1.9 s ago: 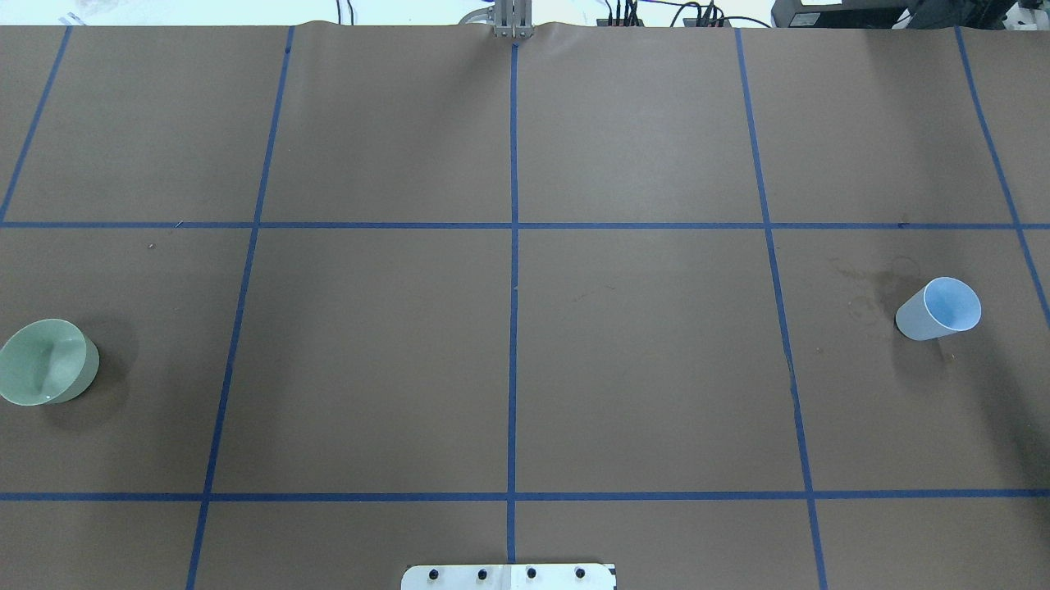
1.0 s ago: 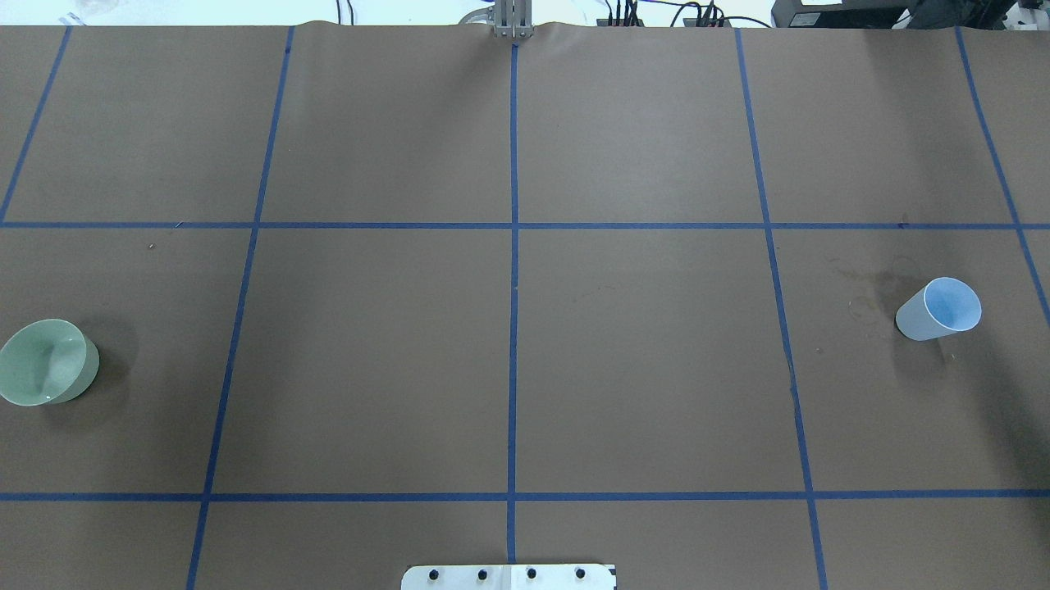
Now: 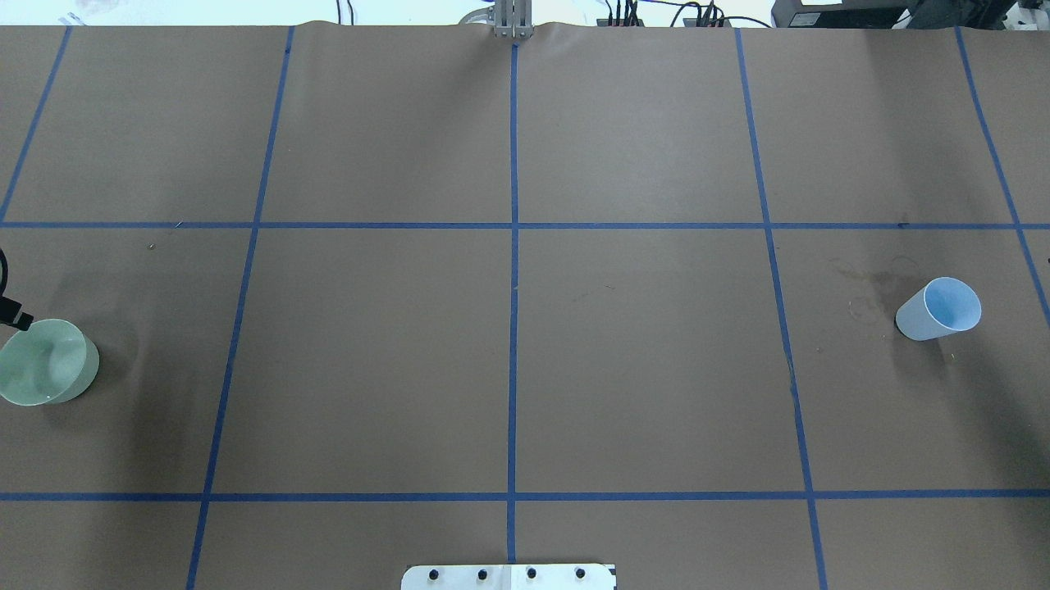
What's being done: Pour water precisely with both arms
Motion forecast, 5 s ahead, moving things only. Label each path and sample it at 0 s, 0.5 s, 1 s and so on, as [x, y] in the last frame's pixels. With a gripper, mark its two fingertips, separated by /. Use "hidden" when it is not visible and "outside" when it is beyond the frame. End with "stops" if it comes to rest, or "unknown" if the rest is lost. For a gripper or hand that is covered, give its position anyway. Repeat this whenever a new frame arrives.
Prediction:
pale green bowl: [48, 362] [48, 362] [48, 362] [113, 324] [246, 307] [403, 306] [489, 306] [497, 310] [504, 313] stops
robot's left gripper: outside/[24, 324] outside/[38, 343] [6, 344]/[33, 350] [65, 331]/[67, 331] [221, 277]/[223, 277] [391, 298]/[393, 298] [461, 317]/[463, 316] [467, 317]/[470, 317] [460, 314]/[488, 310] [440, 278]/[496, 267] [424, 267]/[485, 254]
robot's right gripper: [1043, 266]/outside [1043, 268]/outside [1043, 269]/outside [1042, 267]/outside [1043, 268]/outside [1044, 267]/outside [1043, 266]/outside [1040, 266]/outside [1027, 267]/outside [976, 276]/[1023, 254] [967, 292]/[1005, 261]

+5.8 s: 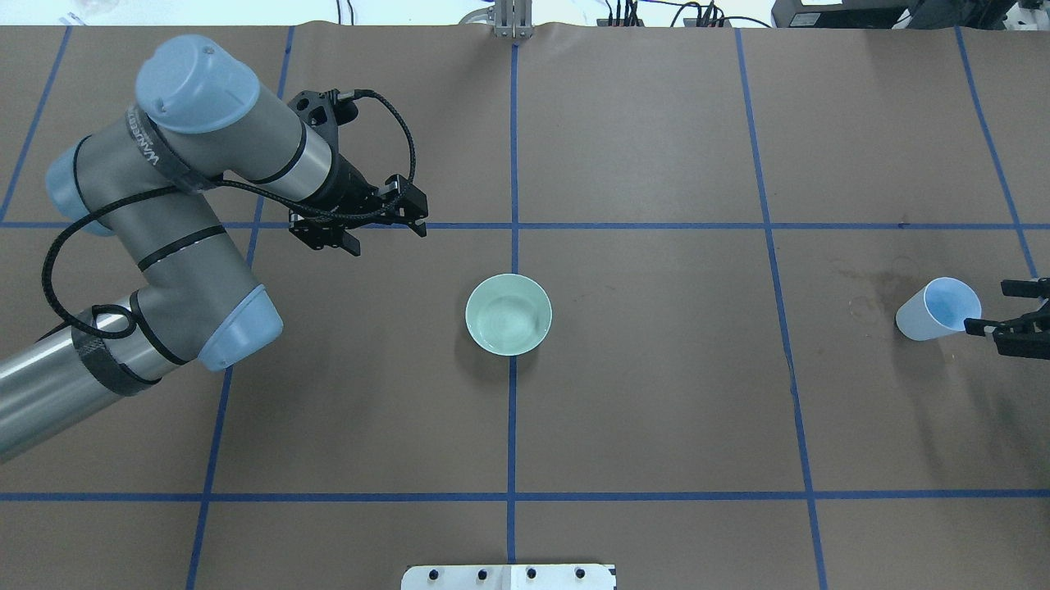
light blue cup: [938, 308] [938, 308] [938, 308] [938, 308] [938, 308] [938, 307] [921, 297] [841, 245] [737, 235] [632, 277] [584, 292]
robot's left gripper: [358, 246]/[418, 229] [357, 245]/[417, 228] [355, 247]/[415, 229] [351, 248]/[411, 231] [349, 250]/[408, 233] [349, 250]/[408, 233] [343, 243]/[402, 226] [226, 224]/[285, 212] [170, 230]/[228, 222] [153, 229]/[211, 224] [144, 229]/[202, 225]
robot's right gripper: [950, 326]/[983, 291] [938, 335]/[972, 299] [928, 332]/[963, 299] [913, 333]/[949, 299] [905, 327]/[942, 294] [902, 324]/[938, 294] [896, 316]/[923, 292] [808, 253]/[837, 232] [705, 239]/[740, 216] [605, 301]/[641, 271] [570, 328]/[603, 293]

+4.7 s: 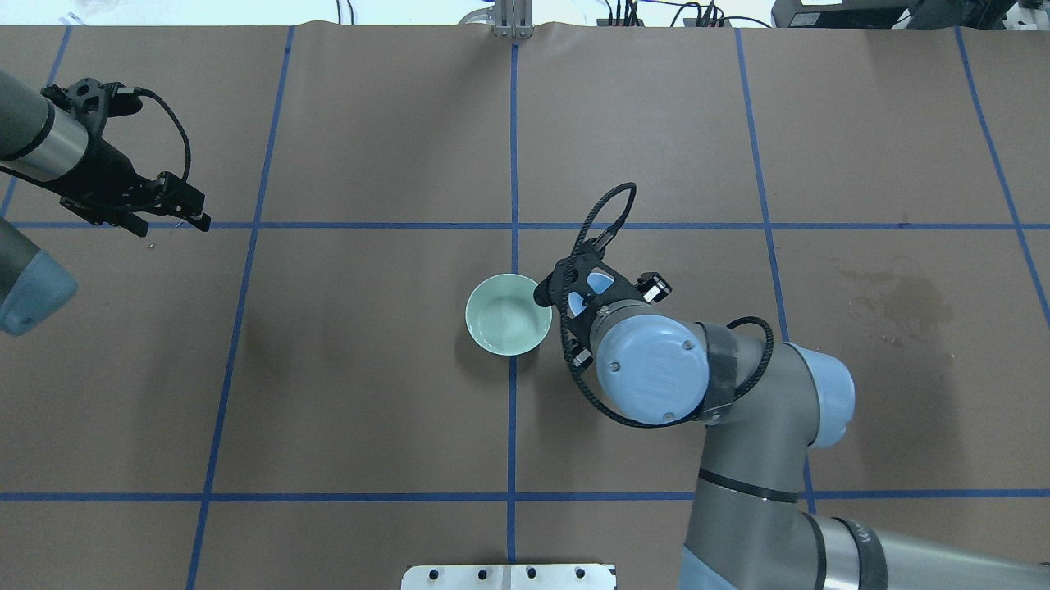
light blue cup: [591, 293] [580, 291] [569, 289] [563, 299] [557, 308] [555, 303] [553, 300] [554, 299] [551, 295] hidden [743, 188]
robot's right gripper: [586, 322]/[621, 290] [563, 323]/[593, 286] [556, 307]/[579, 266] [552, 310]/[565, 268] [551, 321]/[557, 278] [547, 315]/[548, 272] [553, 313]/[553, 271] [554, 313]/[554, 271] [548, 305]/[554, 263] [592, 274]/[621, 236] [686, 210]/[730, 186]

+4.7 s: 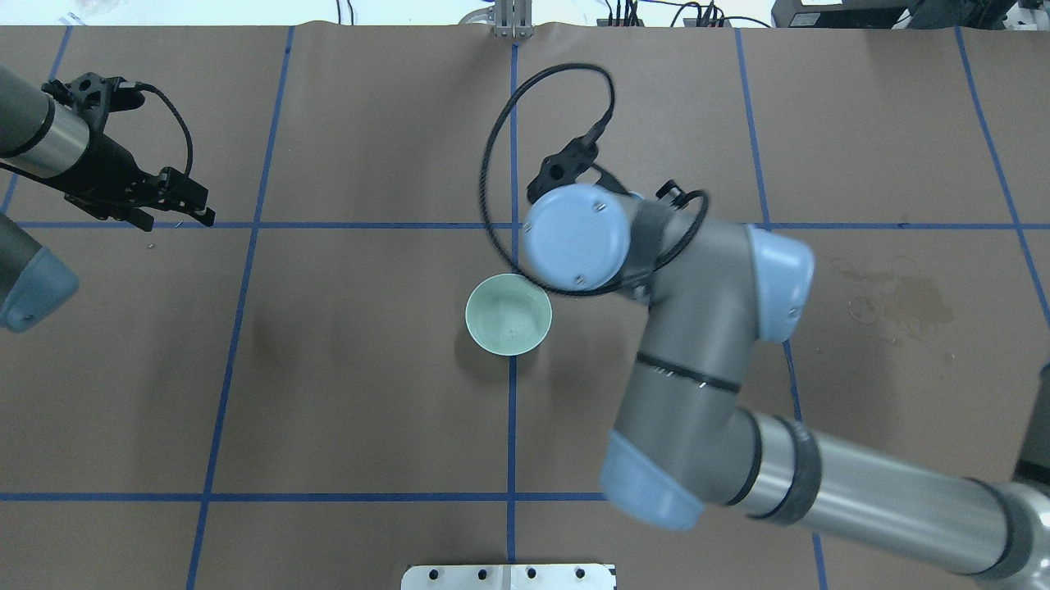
light blue cup: hidden [766, 188] [890, 200] [964, 229] [958, 242] [937, 253] [925, 265] [924, 269] stops
robot's right gripper: [622, 249]/[659, 215] [746, 196]/[792, 178] [874, 210]/[920, 203] [934, 233]/[975, 234] [920, 245]/[959, 243] [903, 258]/[941, 254] [889, 268]/[926, 263] [888, 272]/[925, 266] [883, 275]/[933, 267] [885, 271]/[936, 264] [881, 265]/[932, 257]

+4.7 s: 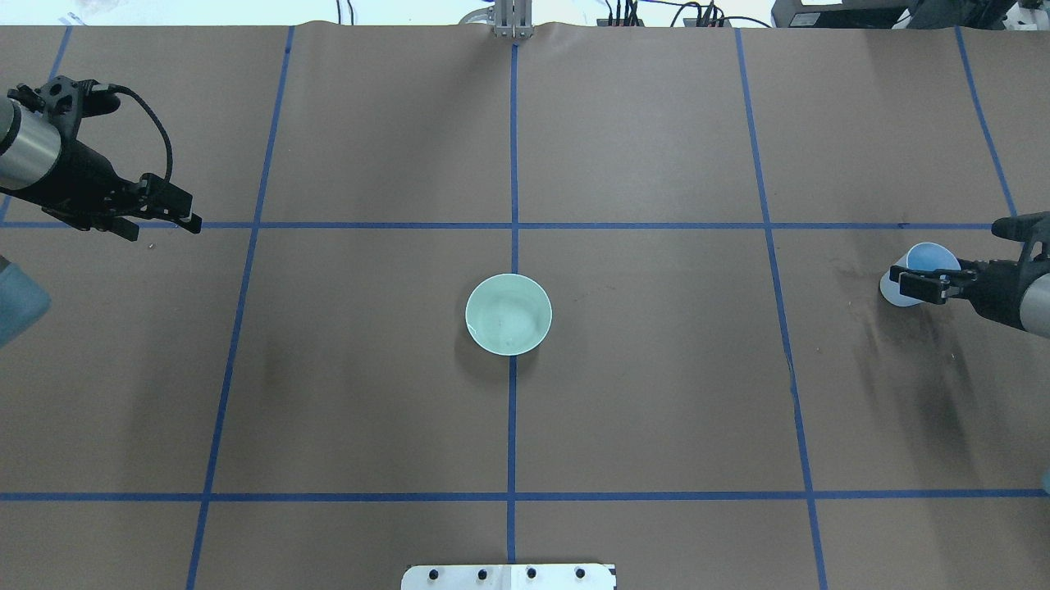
pale green bowl: [509, 315] [509, 315] [509, 315] [509, 315] [509, 315] [509, 315] [509, 315] [509, 315] [447, 297] [370, 276] [220, 284]
robot's left gripper: [137, 233]/[196, 227] [137, 233]/[195, 227] [147, 229]/[205, 221] [247, 245]/[305, 233] [369, 270]/[431, 261] [424, 298]/[485, 291] [434, 309]/[489, 303] [457, 314]/[474, 312] [465, 300]/[466, 300] [341, 276]/[343, 276] [146, 283]/[148, 283]
robot's right gripper: [884, 269]/[935, 261] [885, 263]/[935, 255] [933, 243]/[983, 237] [1007, 198]/outside outside outside outside outside outside outside outside

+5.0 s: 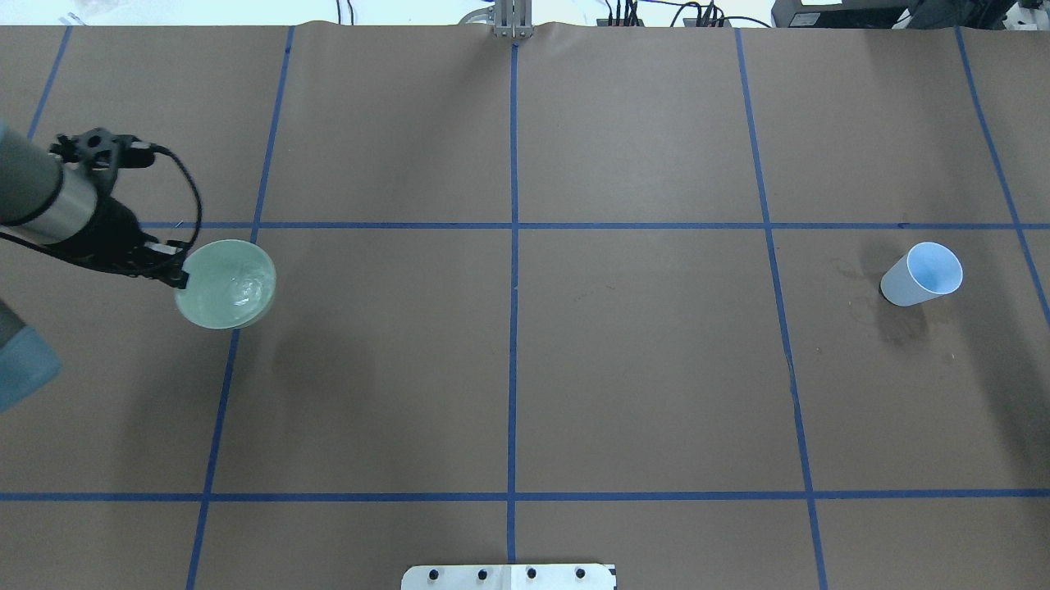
pale green bowl: [226, 284] [93, 294] [76, 301] stops
robot's left gripper: [154, 283]/[156, 283] [36, 287]/[38, 287] [25, 292]/[27, 292] [20, 294]/[33, 295] outside/[39, 254] outside outside outside outside stops

